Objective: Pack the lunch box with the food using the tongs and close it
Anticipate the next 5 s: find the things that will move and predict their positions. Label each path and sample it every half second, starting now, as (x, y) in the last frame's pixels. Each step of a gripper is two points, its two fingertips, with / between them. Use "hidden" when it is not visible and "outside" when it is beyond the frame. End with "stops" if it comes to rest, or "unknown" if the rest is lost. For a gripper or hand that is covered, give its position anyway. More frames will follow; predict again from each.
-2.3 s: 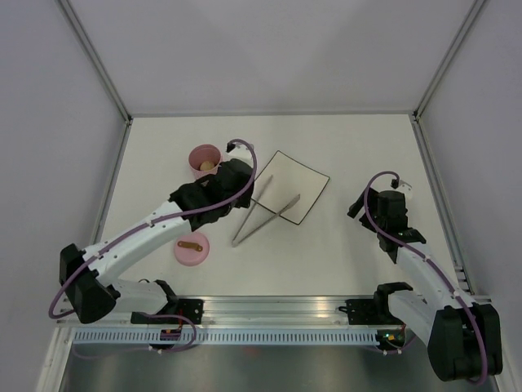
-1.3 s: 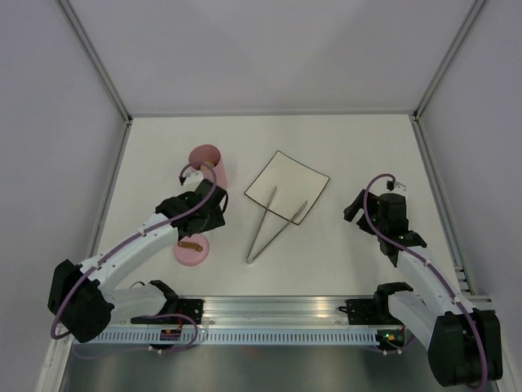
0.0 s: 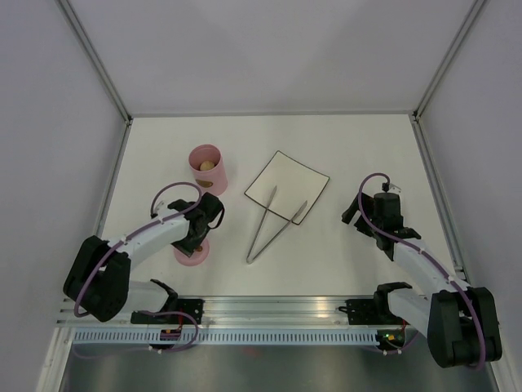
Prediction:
pink lid with brown strap: (192, 249) (191, 225) (191, 196) (197, 164) (203, 154) (205, 155) (205, 153) (205, 150) (205, 146) (204, 152) (206, 150)
robot's left gripper: (187, 250)/(196, 236) (191, 243)/(191, 243) (191, 214)/(191, 214) (196, 155)/(196, 155) (201, 149)/(201, 149) (203, 152)/(203, 152) (204, 149)/(204, 149) (204, 147)/(204, 147) stops
robot's right gripper: (344, 214)/(366, 226) (345, 214)/(367, 226) (344, 211)/(366, 223) stops

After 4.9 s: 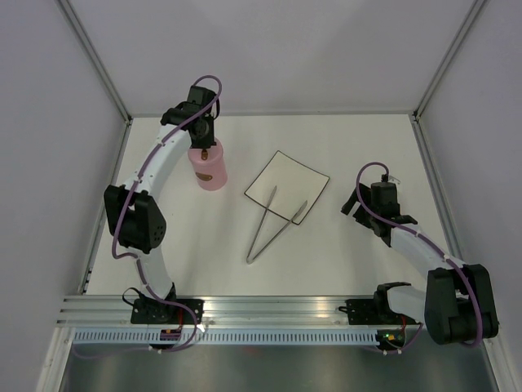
robot's left gripper: (205, 147)/(205, 147) (205, 141)/(205, 141) (206, 144)/(206, 144) (203, 148)/(203, 148) (203, 150)/(203, 150) (195, 151)/(211, 148) (197, 148)/(213, 146) (199, 150)/(215, 148) (199, 150)/(214, 148) (191, 135)/(219, 132) (151, 141)/(185, 137)
robot's right gripper: (344, 207)/(366, 219) (343, 208)/(366, 220) (343, 208)/(365, 221) (342, 206)/(364, 219) (339, 193)/(361, 206) (342, 155)/(364, 167) (351, 150)/(375, 162) (355, 157)/(379, 169) (353, 160)/(377, 171) (352, 144)/(377, 155) (367, 121)/(396, 128)

